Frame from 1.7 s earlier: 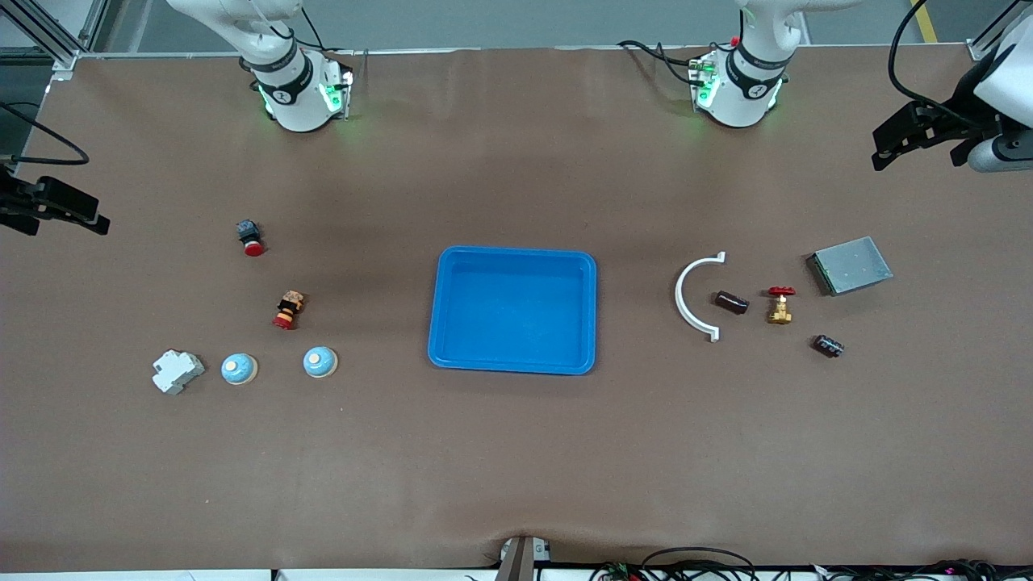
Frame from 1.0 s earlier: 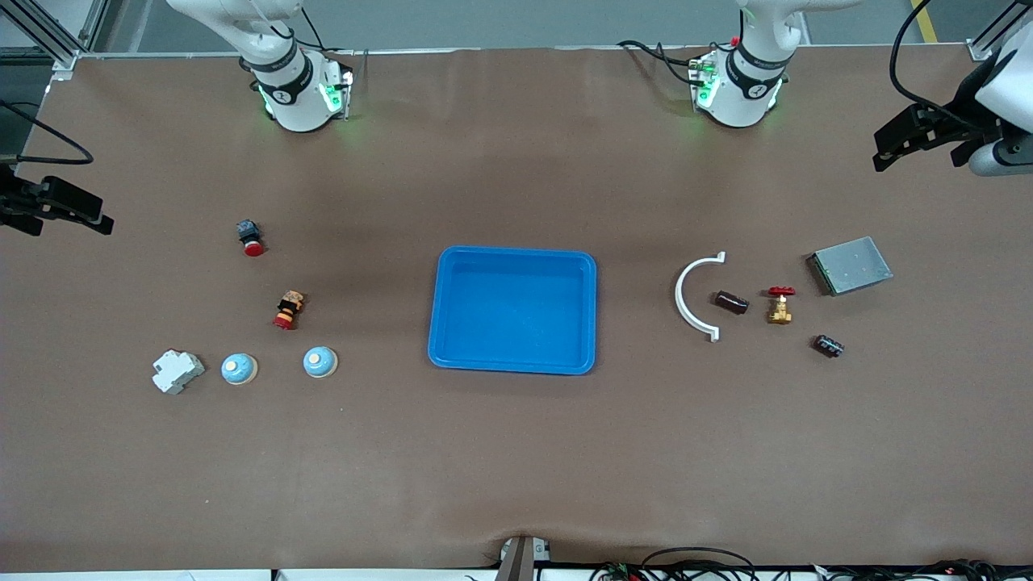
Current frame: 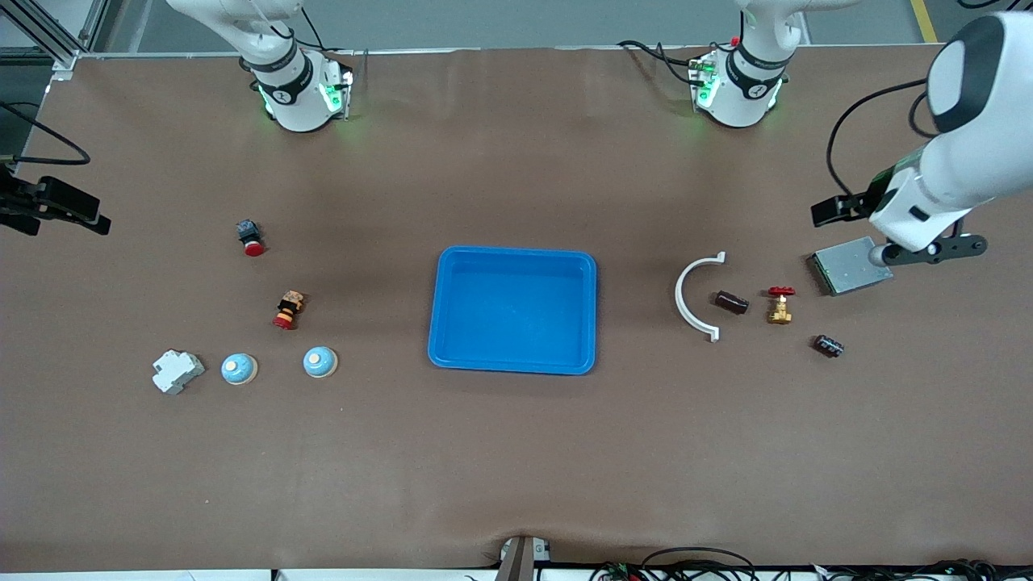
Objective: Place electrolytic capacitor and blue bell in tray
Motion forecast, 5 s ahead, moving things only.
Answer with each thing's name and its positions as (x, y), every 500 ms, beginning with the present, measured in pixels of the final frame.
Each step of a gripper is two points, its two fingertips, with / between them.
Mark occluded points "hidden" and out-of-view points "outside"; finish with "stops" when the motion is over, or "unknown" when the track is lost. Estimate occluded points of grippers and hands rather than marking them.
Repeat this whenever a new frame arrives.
dark brown electrolytic capacitor: (731, 302) (731, 302) (731, 302) (731, 302) (731, 302) (729, 303) (726, 305) hidden hidden hidden (562, 300)
robot's left gripper: (818, 221)/(874, 214) (777, 258)/(821, 243) (761, 289)/(786, 266) (735, 308)/(752, 285) (725, 315)/(737, 295) (725, 313)/(732, 303) (719, 312)/(727, 301) (661, 306)/(668, 293) (591, 303)/(598, 290) (556, 301)/(563, 289) (558, 319)/(575, 287)
robot's right gripper: (42, 230)/(108, 229) (40, 228)/(105, 228) (50, 229)/(115, 228) (138, 255)/(197, 254) (219, 308)/(273, 309) (265, 350)/(313, 351) (286, 363)/(330, 360) (286, 363)/(330, 358) (293, 363)/(335, 359) stops

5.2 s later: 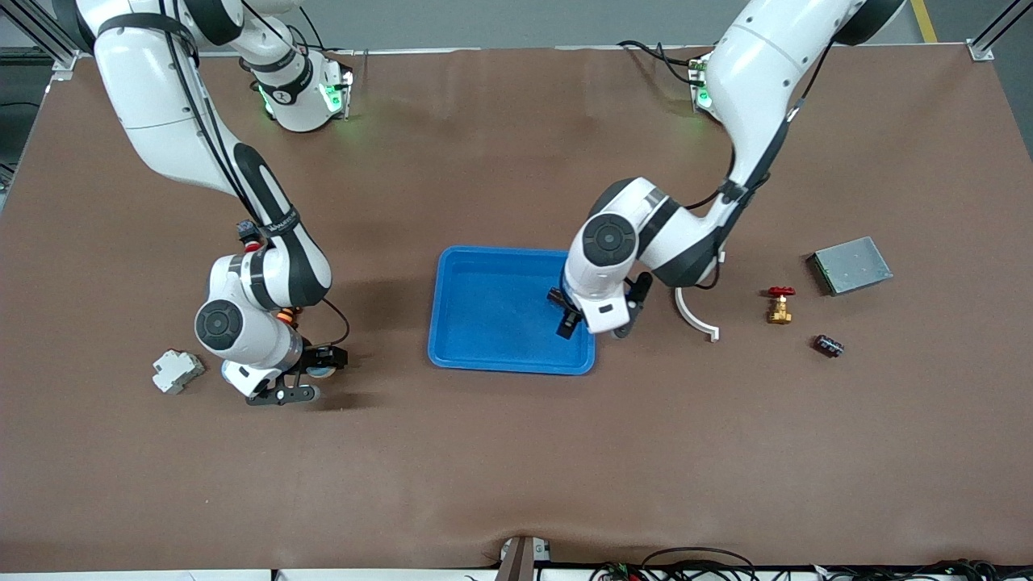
blue bell: (320, 361) (320, 363) (337, 349) (383, 329) (435, 310) (454, 303) hidden hidden hidden hidden (481, 287)
black electrolytic capacitor: (828, 345) (828, 345) hidden (828, 345) (828, 345) (828, 345) (828, 345) (828, 345) (828, 350) (826, 360) (809, 363)
robot's left gripper: (568, 327)/(587, 288) (690, 357)/(699, 310) (770, 370)/(778, 323) (818, 382)/(832, 339) (832, 382)/(848, 342) (824, 374)/(839, 339) (830, 367)/(846, 334) (825, 350)/(832, 338) (826, 355)/(834, 343) (821, 369)/(830, 356) (811, 377)/(822, 365)
robot's right gripper: (298, 369)/(339, 364) (306, 371)/(335, 368) (313, 362)/(342, 359) (371, 329)/(402, 331) (418, 308)/(449, 311) (436, 300)/(466, 302) (453, 291)/(482, 292) (462, 292)/(491, 292) (463, 290)/(499, 290) (440, 283)/(484, 283) (324, 296)/(374, 285)

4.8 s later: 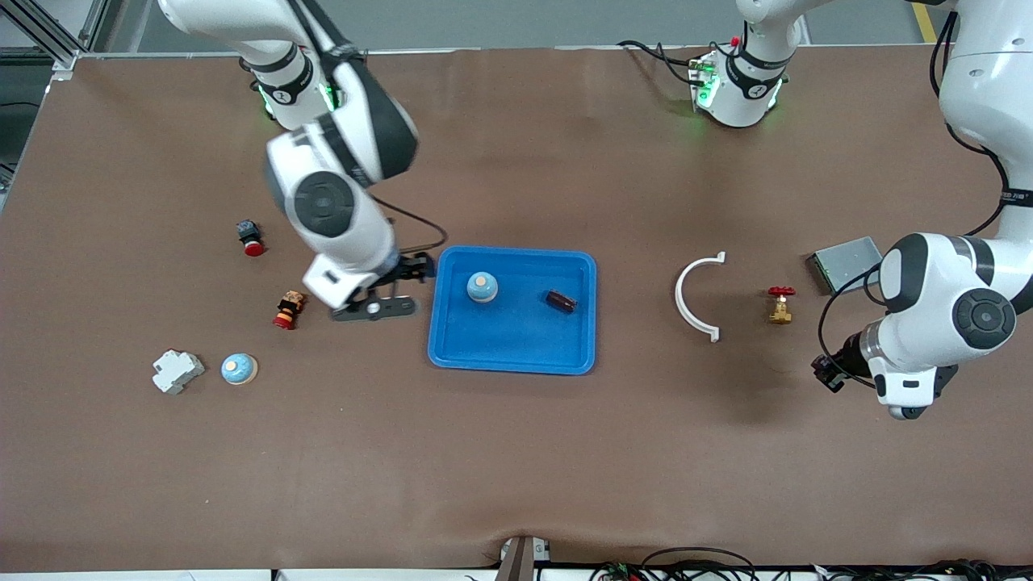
blue bell: (239, 368) (239, 368) (239, 368) (239, 368) (239, 368) (239, 368) (239, 368) (240, 368) (242, 368) (264, 361) (291, 353)
black electrolytic capacitor: (823, 366) (787, 359) (752, 351) (705, 337) (651, 323) (602, 319) (577, 329) (569, 336) stops
robot's left gripper: (820, 375)/(831, 363) (781, 374)/(791, 362) (747, 361)/(755, 347) (701, 343)/(709, 328) (647, 327)/(654, 312) (600, 320)/(605, 305) (567, 331)/(571, 316) (565, 346)/(571, 320) (562, 364)/(572, 323) (597, 383)/(609, 339) (656, 391)/(673, 346)
robot's right gripper: (374, 282)/(423, 278) (250, 322)/(299, 302) (214, 350)/(261, 327) (205, 370)/(247, 345) (221, 374)/(260, 350) (215, 377)/(253, 352) (220, 378)/(257, 353) (222, 380)/(259, 355) (224, 379)/(258, 357) (229, 378)/(255, 360) (236, 368)/(264, 351)

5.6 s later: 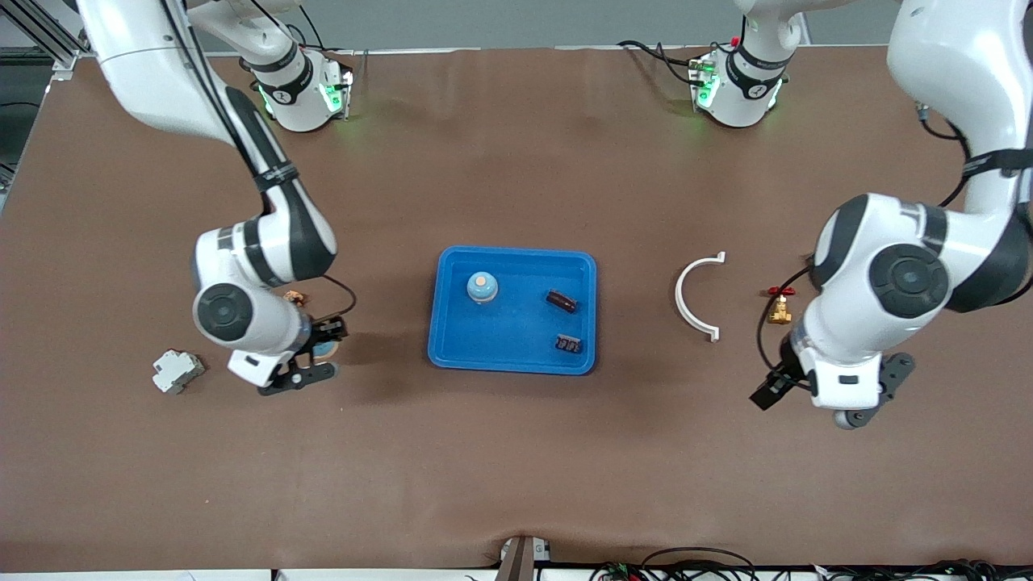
blue bell: (323, 344) (381, 329) (415, 326) (448, 323) (465, 322) (470, 321) stops
robot's left gripper: (761, 397)/(795, 359) (817, 360)/(867, 331) (883, 277)/(943, 252) (922, 221)/(994, 204) (919, 186)/(990, 176) (922, 179)/(994, 168) (954, 185)/(1028, 172) (963, 187)/outside (943, 183)/(1015, 171) (921, 182)/(994, 173) (921, 182)/(994, 173)
robot's right gripper: (307, 345)/(338, 336) (368, 326)/(400, 323) (405, 321)/(437, 320) (429, 319)/(460, 319) (453, 317)/(482, 318) (458, 318)/(487, 319) (462, 319)/(491, 319) (461, 319)/(493, 319) (451, 311)/(494, 311) (394, 265)/(446, 268) (322, 247)/(379, 250)

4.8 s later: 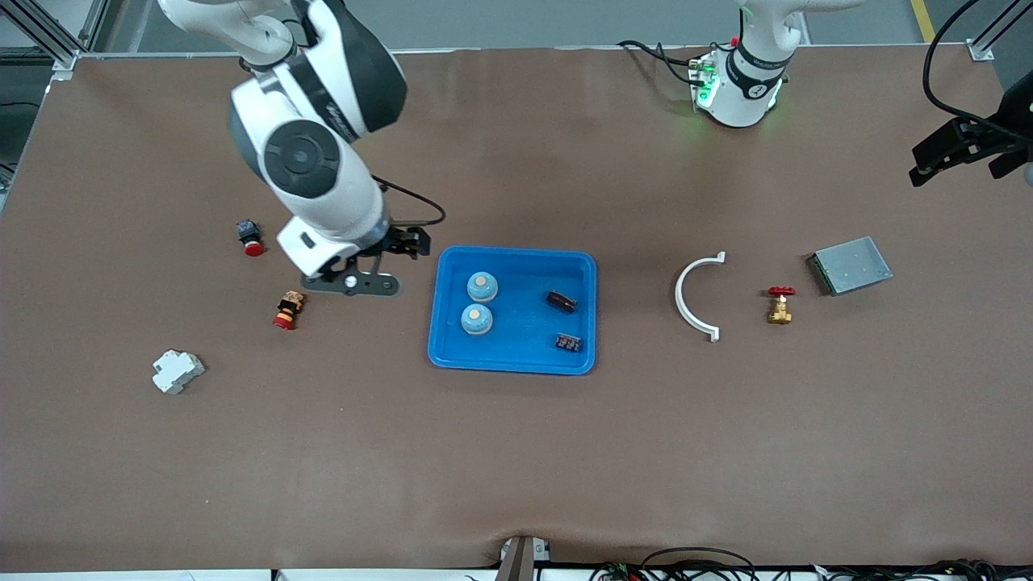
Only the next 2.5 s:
robot's left gripper: (915, 181)/(988, 174) (917, 183)/(989, 175) (915, 183)/(987, 175) (902, 181)/(973, 174) (888, 174)/(957, 167) (879, 170)/(948, 165)
robot's right gripper: (358, 249)/(413, 253) (259, 250)/(319, 253) (175, 254)/(237, 255) (93, 256)/(157, 259) (63, 255)/(126, 260) (57, 254)/(121, 260)

